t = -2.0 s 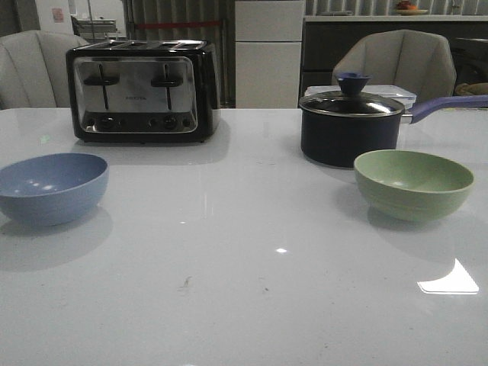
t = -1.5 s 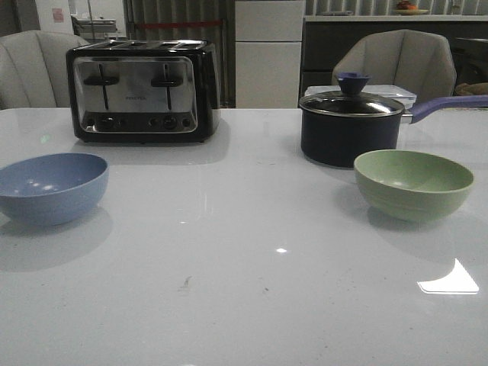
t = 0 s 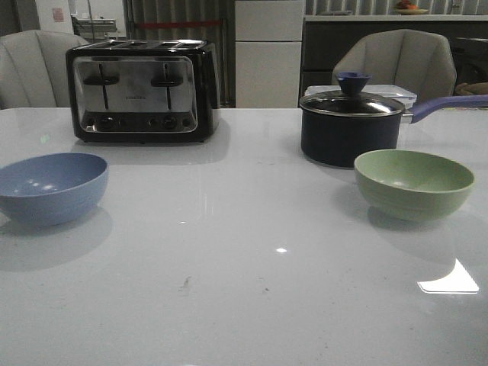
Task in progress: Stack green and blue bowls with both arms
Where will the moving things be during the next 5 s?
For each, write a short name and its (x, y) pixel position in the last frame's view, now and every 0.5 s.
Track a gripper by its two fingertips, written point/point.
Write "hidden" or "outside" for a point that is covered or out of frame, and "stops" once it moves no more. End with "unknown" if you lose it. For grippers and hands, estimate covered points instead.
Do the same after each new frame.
green bowl: (413, 185) (413, 185) (413, 185) (413, 185) (361, 182) (308, 178) (251, 214) (244, 228) stops
robot's right gripper: outside outside outside (440, 176)/(484, 183) (449, 188)/(465, 191) (394, 143)/(408, 144) (282, 200)/(296, 198) (272, 208)/(302, 202) (298, 103)/(331, 97) (447, 136)/(477, 122) (469, 116)/outside

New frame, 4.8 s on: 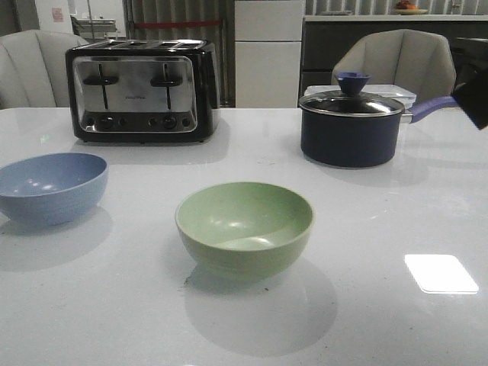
blue bowl: (50, 188) (50, 188) (50, 188) (50, 188) (67, 141) (165, 129) (232, 167) (248, 205) (246, 210) stops
robot's left gripper: outside outside outside/(25, 178) outside/(12, 191) (4, 142)/(14, 143) (125, 105)/(134, 105) (203, 158)/(212, 159) (204, 186)/(213, 188) (190, 176)/(219, 182) (112, 87)/(145, 93) outside

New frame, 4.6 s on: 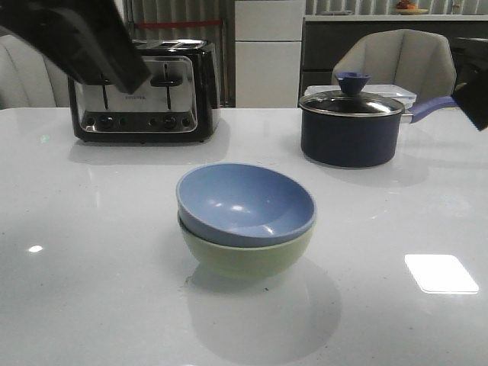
robot's left gripper: (88, 84)/(121, 92) outside outside outside outside outside outside stops
robot's right gripper: (470, 117)/outside (483, 118)/outside outside outside outside outside outside outside outside outside outside

